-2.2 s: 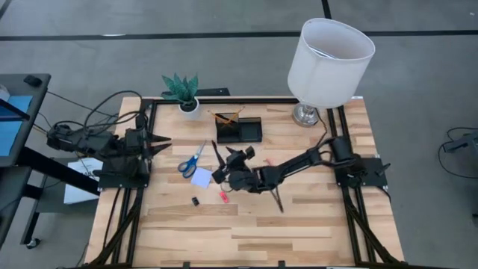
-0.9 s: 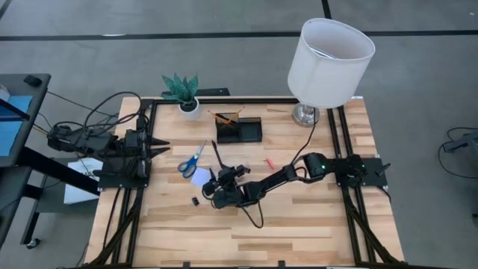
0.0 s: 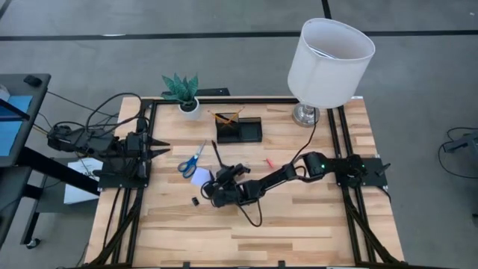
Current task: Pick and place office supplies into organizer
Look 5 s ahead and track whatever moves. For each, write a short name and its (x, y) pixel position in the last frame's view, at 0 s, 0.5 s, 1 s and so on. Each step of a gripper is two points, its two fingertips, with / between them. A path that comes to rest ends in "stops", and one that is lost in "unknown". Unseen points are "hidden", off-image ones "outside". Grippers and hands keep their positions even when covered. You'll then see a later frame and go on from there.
robot's right gripper: (209, 170)/(219, 163) (210, 167)/(220, 160) (210, 162)/(220, 155) (210, 163)/(220, 156) (212, 162)/(222, 156) (213, 163)/(223, 158) (214, 163)/(223, 158) (218, 161)/(219, 161) (218, 162)/(219, 161) (216, 163)/(217, 163) (214, 165)/(215, 165)

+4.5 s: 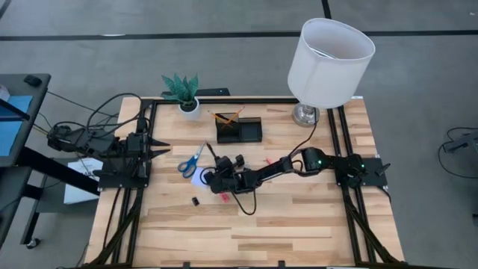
black pen: (214, 155) (214, 158) (213, 160) (211, 154) (213, 145) (218, 135) (224, 125) (228, 120) hidden hidden hidden
robot's right gripper: (216, 163)/(217, 163) (214, 165)/(215, 165) (214, 164)/(215, 163) (212, 160)/(213, 159) (217, 150)/(218, 149) (230, 139)/(231, 138) (235, 127)/(235, 126) (239, 120)/(239, 118) (241, 118)/(241, 117) stops

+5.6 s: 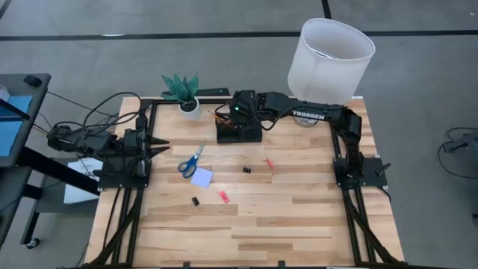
robot's right gripper: (242, 117)/(242, 116) (241, 118)/(241, 116) (244, 115)/(243, 114) (243, 117)/(242, 115) (243, 114)/(242, 113) (242, 114)/(242, 113) (241, 119)/(241, 118) (241, 121)/(239, 118) (239, 112)/(238, 106) (243, 121)/(243, 115) (255, 139)/(255, 133)

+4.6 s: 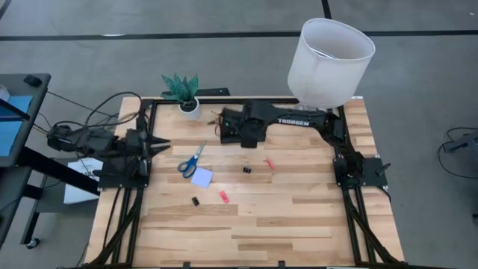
robot's left gripper: (172, 142)/(172, 146) (178, 149)/(179, 153) (178, 144)/(180, 151) (177, 150)/(179, 156) (178, 157)/(180, 163) (179, 160)/(182, 166) (181, 160)/(184, 166) (180, 160)/(183, 166) (177, 163)/(180, 168) (179, 165)/(181, 168) (181, 166)/(181, 166)
robot's right gripper: (247, 127)/(248, 121) (259, 136)/(259, 130) (284, 121)/(287, 116) (301, 127)/(306, 123) (298, 130)/(303, 126) (298, 130)/(303, 126) (298, 133)/(302, 129) (297, 137)/(301, 133) stops

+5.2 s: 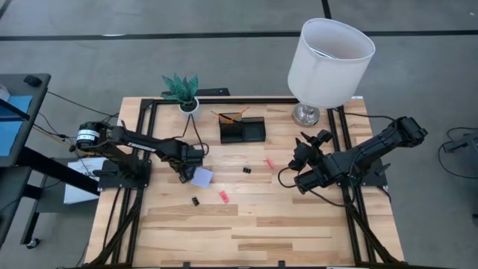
blue-handled scissors: (190, 164) hidden hidden (198, 130) (206, 117) (207, 109) (207, 107) (207, 106) stops
robot's left gripper: (181, 162)/(181, 163) (183, 159)/(183, 159) (184, 148)/(184, 148) (185, 123)/(185, 123) (194, 105)/(194, 105) (193, 92)/(193, 92) (201, 99)/(201, 99) (204, 92)/(204, 92) (214, 91)/(214, 91) (211, 87)/(211, 87) (207, 94)/(207, 94)

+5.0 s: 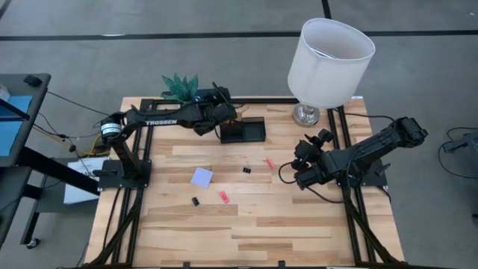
blue-handled scissors: (208, 102) (211, 105) (214, 107) (217, 110) stops
robot's left gripper: (207, 94)/(207, 94) (211, 100)/(211, 100) (216, 101)/(216, 101) (219, 99)/(217, 100) (222, 100)/(218, 103) (225, 90)/(221, 94) (210, 93)/(213, 101) (203, 113)/(206, 121) (184, 136)/(185, 144) (177, 138)/(177, 146) (178, 140)/(179, 147)
robot's right gripper: (301, 140)/(305, 135) (301, 140)/(305, 135) (301, 139)/(305, 134) (301, 139)/(305, 134) (301, 139)/(305, 134) (301, 139)/(305, 134) (296, 140)/(300, 136) (286, 152)/(291, 147) (263, 180)/(265, 174) (255, 171)/(257, 167) (250, 170)/(251, 166)

